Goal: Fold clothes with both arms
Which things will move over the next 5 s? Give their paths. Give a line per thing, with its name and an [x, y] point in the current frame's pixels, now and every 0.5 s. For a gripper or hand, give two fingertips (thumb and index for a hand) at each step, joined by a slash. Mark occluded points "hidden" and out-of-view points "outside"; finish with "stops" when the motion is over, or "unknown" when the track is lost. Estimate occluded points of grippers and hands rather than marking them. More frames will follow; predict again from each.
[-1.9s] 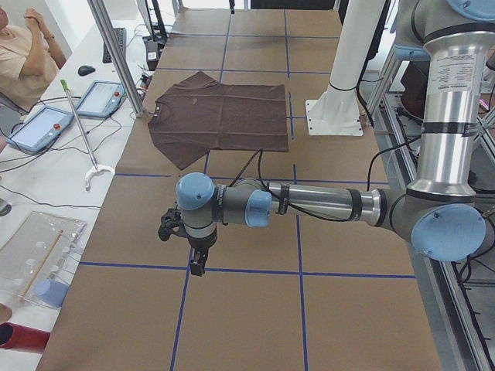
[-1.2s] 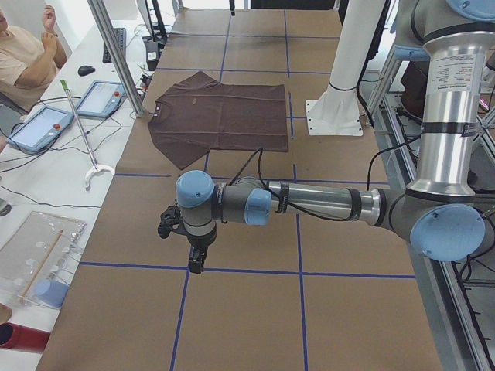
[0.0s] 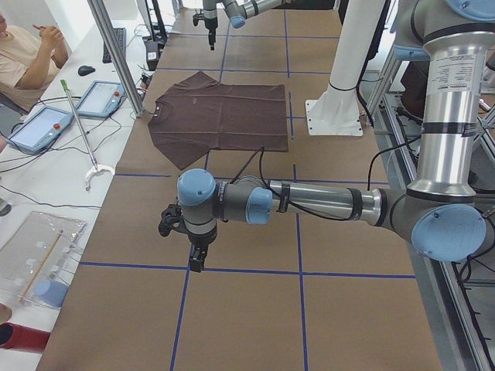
hand on the left: [42, 29]/[34, 26] [41, 25]/[42, 22] [38, 24]/[40, 18] [34, 23]/[36, 18] [30, 23]/[37, 22] [33, 24]/[40, 23] [47, 32]/[54, 33] [61, 41]/[68, 42] [63, 40]/[69, 41] [56, 33]/[63, 32] [50, 26]/[56, 24]
hand on the right: [48, 30]/[43, 27] [47, 26]/[43, 22] [45, 23]/[40, 18] [42, 24]/[38, 19] [40, 26]/[37, 22] [42, 26]/[38, 22] [44, 24]/[44, 19] [47, 21]/[49, 16] [49, 21]/[51, 16] stops
robot's left gripper: [201, 268]/[210, 241] [201, 268]/[210, 241] [201, 268]/[211, 241] [201, 268]/[211, 241] [201, 268]/[211, 242] [201, 268]/[211, 241] [200, 264]/[210, 238] [198, 261]/[209, 235] [193, 223]/[207, 201] [194, 180]/[203, 161] [188, 164]/[193, 147]
robot's right gripper: [213, 50]/[214, 43] [201, 64]/[206, 58] [200, 70]/[204, 64] [200, 74]/[203, 68] [200, 73]/[202, 71] [199, 72]/[199, 72] [195, 80]/[195, 80] [192, 90]/[193, 90] [194, 90]/[197, 85] [206, 80]/[211, 75] [219, 65]/[224, 61]

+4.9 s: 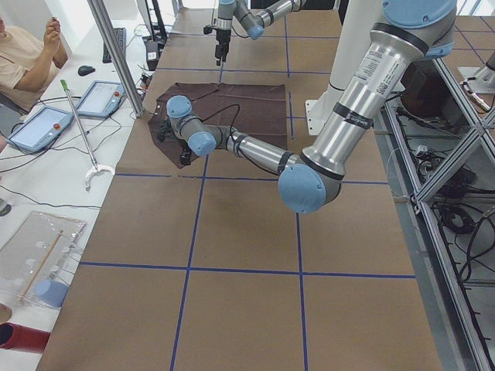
hand on the left: [50, 26]/[56, 24] [45, 26]/[51, 23] [40, 26]/[45, 21] [39, 26]/[41, 21] [40, 27]/[38, 21] [33, 24]/[36, 21] [25, 26]/[32, 26] [22, 53]/[29, 55] [19, 80]/[26, 84] [22, 96]/[26, 101] [26, 107]/[26, 114]
hand on the right: [50, 23]/[53, 19] [48, 27]/[49, 22] [45, 30]/[44, 25] [44, 32]/[42, 27] [43, 32]/[41, 27] [40, 30]/[37, 25] [36, 27]/[34, 23] [37, 28]/[36, 23] [38, 29]/[39, 24] [41, 42]/[41, 42] [45, 57]/[43, 63]
robot's left gripper: [189, 164]/[194, 147] [184, 164]/[188, 150] [180, 169]/[183, 157] [177, 170]/[180, 159] [179, 171]/[182, 161] [180, 169]/[183, 163] [181, 158]/[181, 157] [185, 138]/[185, 137] [191, 131]/[191, 131] [188, 132]/[188, 132] [186, 133]/[186, 133]

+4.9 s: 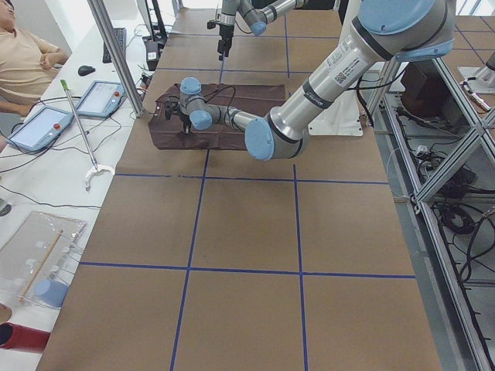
robot's left gripper: [186, 133]/[186, 133] [189, 130]/[190, 120] [207, 126]/[209, 113] [215, 127]/[217, 113] [217, 128]/[219, 114] [218, 130]/[219, 115] [218, 130]/[220, 116] [218, 130]/[220, 115] [226, 126]/[227, 111] [253, 129]/[251, 114] [277, 143]/[272, 128]
robot's right gripper: [221, 60]/[226, 57] [220, 59]/[226, 56] [235, 67]/[242, 64] [261, 80]/[268, 76] [276, 87]/[282, 82] [278, 89]/[285, 84] [278, 88]/[284, 83] [280, 87]/[283, 85] [281, 85]/[281, 85] stops

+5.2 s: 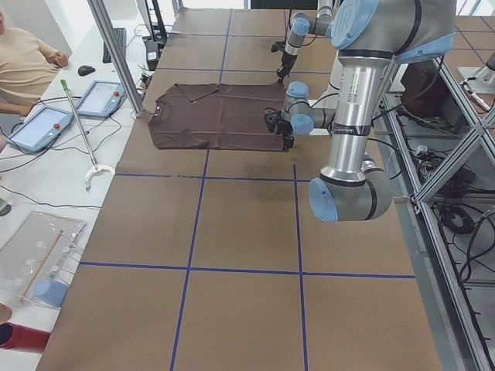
dark brown T-shirt: [219, 117] [219, 117] [219, 117] [219, 117] [219, 117] [219, 117] [219, 117] [218, 116] [217, 116] [213, 116] [206, 117]
robot's left gripper: [284, 149]/[278, 135] [289, 153]/[283, 139] [289, 153]/[283, 141] [289, 154]/[284, 143] [288, 152]/[285, 147] [287, 147]/[287, 146] [288, 136]/[288, 136] [295, 127]/[295, 127] [280, 125]/[280, 125] [242, 123]/[242, 123] [204, 130]/[204, 130]
robot's right gripper: [279, 82]/[280, 82] [279, 82]/[279, 82] [279, 82]/[279, 82] [279, 82]/[279, 82] [279, 82]/[279, 82] [279, 81]/[279, 81] [281, 78]/[281, 77] [285, 71]/[285, 71] [273, 68]/[273, 68] [243, 68]/[243, 68] [213, 70]/[214, 70]

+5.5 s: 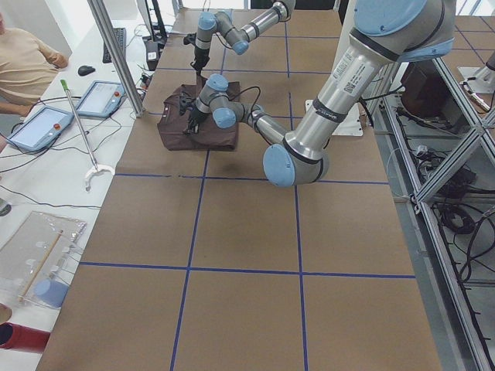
hand on the right: [54, 59]/[51, 63] [54, 59]/[51, 63] [54, 59]/[51, 63] [54, 59]/[51, 63] [54, 59]/[51, 63] [54, 59]/[51, 63] [54, 59]/[51, 63] [51, 54]/[48, 56] [43, 42]/[41, 40] [37, 32]/[35, 27] [35, 32]/[34, 26]
robot's left gripper: [187, 133]/[187, 133] [179, 143]/[179, 143] [177, 143]/[177, 143] [177, 144]/[177, 143] [178, 149]/[178, 143] [182, 147]/[182, 140] stops
robot's right gripper: [198, 74]/[198, 73] [194, 76]/[194, 76] [192, 77]/[192, 77] [189, 79]/[190, 78] [187, 81]/[192, 78] [206, 80]/[213, 76] [231, 80]/[239, 76] [231, 85]/[239, 81] [230, 86]/[238, 83] [233, 86]/[235, 85] [235, 84]/[235, 84]

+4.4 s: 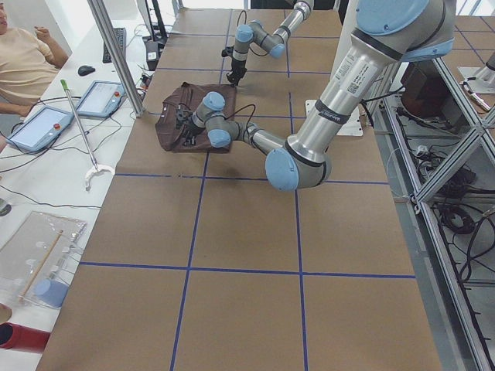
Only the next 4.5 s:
dark brown T-shirt: [196, 118] [196, 118] [226, 110] [260, 101] stops
hand on the right: [37, 32]/[36, 27] [36, 32]/[34, 26] [33, 31]/[31, 24] [30, 29]/[27, 22] [28, 27]/[24, 20] [25, 25]/[22, 18] [23, 23]/[19, 17] stops
robot's left gripper: [184, 145]/[184, 137] [184, 145]/[184, 137] [185, 143]/[185, 135] [195, 135]/[195, 126] [221, 124]/[220, 115] [248, 131]/[245, 121] [255, 137]/[251, 128] [258, 138]/[254, 130] [257, 138]/[254, 132] [255, 140]/[253, 135]
robot's right gripper: [232, 86]/[236, 85] [234, 85]/[234, 85] [265, 78]/[265, 78] [307, 73]/[307, 73] [295, 72]/[302, 66] [265, 63]/[275, 59] [257, 63]/[268, 59] stops

